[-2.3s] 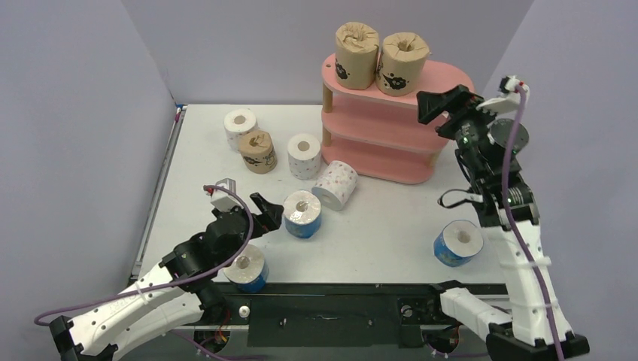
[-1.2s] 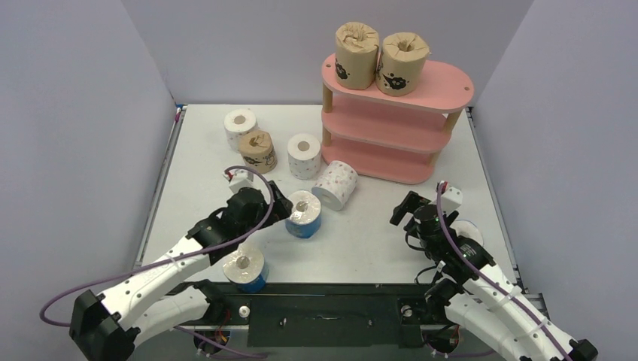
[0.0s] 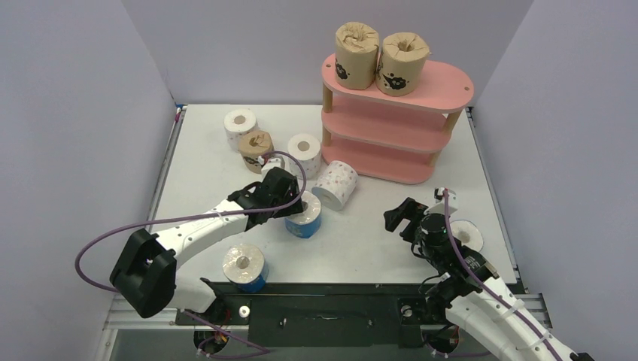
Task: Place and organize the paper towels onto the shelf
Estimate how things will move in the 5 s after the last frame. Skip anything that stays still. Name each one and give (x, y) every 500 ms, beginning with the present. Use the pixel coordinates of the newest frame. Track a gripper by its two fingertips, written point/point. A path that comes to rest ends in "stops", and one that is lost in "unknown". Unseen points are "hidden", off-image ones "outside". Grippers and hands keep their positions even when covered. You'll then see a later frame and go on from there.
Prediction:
blue-wrapped paper roll: (302, 213) (305, 212) (297, 216) (328, 232) (345, 241) (352, 240) stops
robot's left gripper: (282, 209)/(300, 205) (286, 208)/(299, 206) (279, 211)/(291, 209) (309, 213)/(321, 215) (330, 229)/(342, 233) (333, 228)/(351, 232) (310, 216)/(339, 217) (289, 227)/(316, 223) stops
robot's right gripper: (385, 214)/(409, 222) (386, 217)/(410, 225) (388, 220)/(412, 228) (388, 214)/(412, 222) (382, 217)/(407, 224) (378, 219)/(403, 227) (362, 234)/(389, 236) (356, 234)/(383, 236) (356, 226)/(384, 230) (357, 224)/(383, 228) (356, 230)/(380, 233)

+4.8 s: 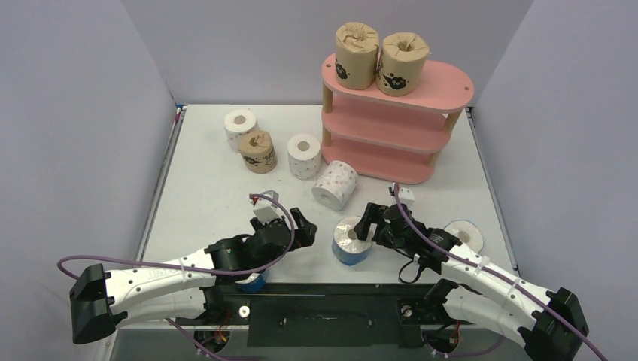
blue-wrapped paper roll: (352, 240) (353, 242) (353, 242) (353, 242) (361, 232) (382, 203) (402, 175) (404, 158) (412, 142) (413, 137) (414, 134)
robot's left gripper: (288, 231)/(315, 226) (287, 231)/(314, 227) (287, 232)/(314, 226) (288, 232)/(315, 227) (289, 233)/(316, 229) (286, 226)/(313, 222) (305, 181)/(334, 183) (317, 150)/(343, 161) (332, 164)/(354, 177) (320, 207)/(342, 221) (319, 219)/(341, 230)
robot's right gripper: (356, 228)/(380, 231) (355, 231)/(378, 234) (357, 234)/(383, 236) (357, 235)/(381, 237) (354, 233)/(371, 236) (374, 221)/(388, 223) (412, 170)/(426, 177) (414, 153)/(425, 163) (423, 138)/(433, 149) (428, 131)/(437, 143) (429, 128)/(437, 141)

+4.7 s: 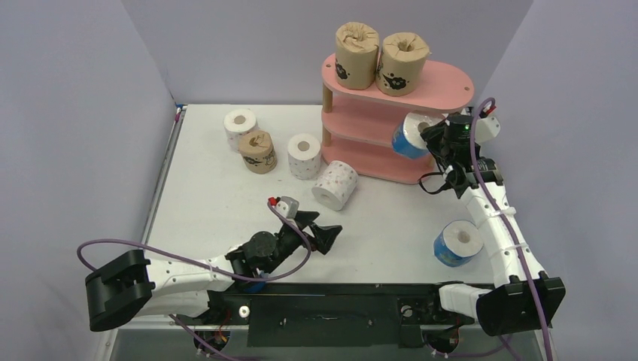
robot's left gripper: (319, 212)/(341, 225) (319, 220)/(342, 231) (320, 224)/(343, 235) (321, 225)/(344, 236) (321, 227)/(345, 238) (322, 228)/(345, 239) (324, 231)/(347, 243) (326, 234)/(349, 248) (319, 234)/(341, 247) stops
robot's right gripper: (428, 131)/(436, 143) (429, 127)/(437, 139) (428, 124)/(436, 137) (424, 120)/(432, 134) (419, 118)/(430, 135) (419, 116)/(432, 136) (422, 128)/(439, 144) (412, 134)/(436, 144) (417, 126)/(435, 138) (419, 122)/(430, 135) (424, 122)/(434, 139)

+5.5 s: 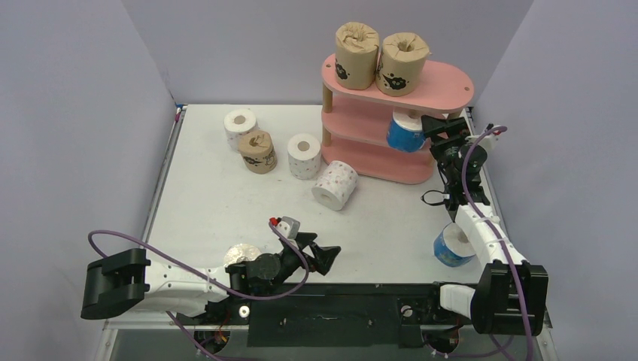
blue-wrapped paper roll: (408, 130) (396, 127) (385, 125) (375, 122) (371, 122) (369, 122) (370, 122) (367, 120) (363, 118) stops
robot's right gripper: (425, 116)/(434, 134) (417, 115)/(425, 133) (399, 111)/(406, 129) (385, 106)/(391, 123) (384, 109)/(392, 127) (389, 111)/(399, 126) (391, 117)/(396, 124) (381, 113)/(386, 122) (379, 114)/(387, 126) (375, 123)/(394, 126) (367, 137)/(388, 134)

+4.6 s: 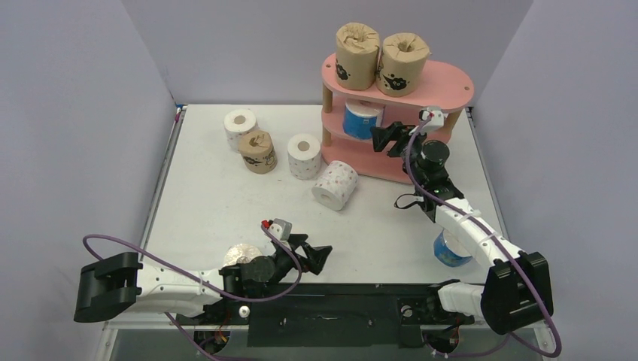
blue-wrapped paper roll: (362, 118) (362, 118) (360, 116) (358, 113) (352, 109) stops
robot's left gripper: (307, 235)/(331, 245) (307, 235)/(331, 246) (306, 234)/(330, 245) (305, 233)/(330, 244) (305, 234)/(330, 245) (305, 234)/(330, 245) (304, 233)/(329, 244) (293, 227)/(319, 236) (259, 216)/(287, 213) (241, 235)/(274, 233) (230, 254)/(264, 253)
robot's right gripper: (372, 127)/(392, 127) (366, 138)/(388, 135) (362, 130)/(384, 127) (357, 123)/(379, 119) (348, 121)/(370, 116) (343, 120)/(365, 116) (343, 122)/(365, 117) (355, 132)/(380, 125) (364, 183)/(389, 183) (362, 209)/(384, 210) (364, 216)/(385, 217)

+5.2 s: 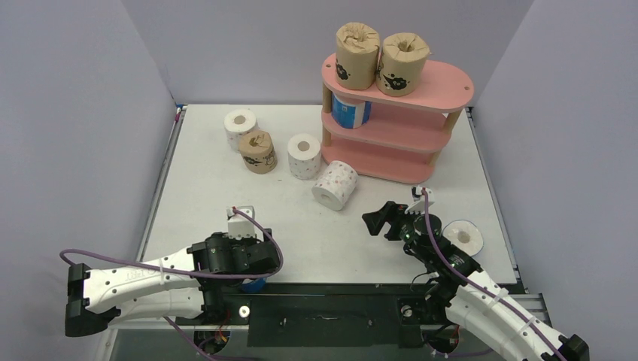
blue-wrapped paper roll: (246, 268) (249, 266) (252, 264) (272, 252) (310, 243) (330, 238) stops
robot's left gripper: (234, 256)/(267, 254) (246, 260)/(272, 258) (252, 257)/(267, 256) (275, 245)/(288, 246) (319, 236)/(331, 240) (337, 233)/(352, 239) (329, 221)/(359, 232) (271, 215)/(302, 217) (264, 230)/(293, 229) (269, 232)/(297, 231) (273, 234)/(300, 233)
robot's right gripper: (364, 215)/(385, 216) (364, 218)/(384, 219) (363, 218)/(384, 219) (370, 215)/(392, 216) (382, 212)/(406, 215) (387, 210)/(412, 216) (385, 213)/(411, 219) (352, 223)/(377, 222) (335, 228)/(359, 225) (333, 230)/(357, 228) (333, 230)/(349, 229)

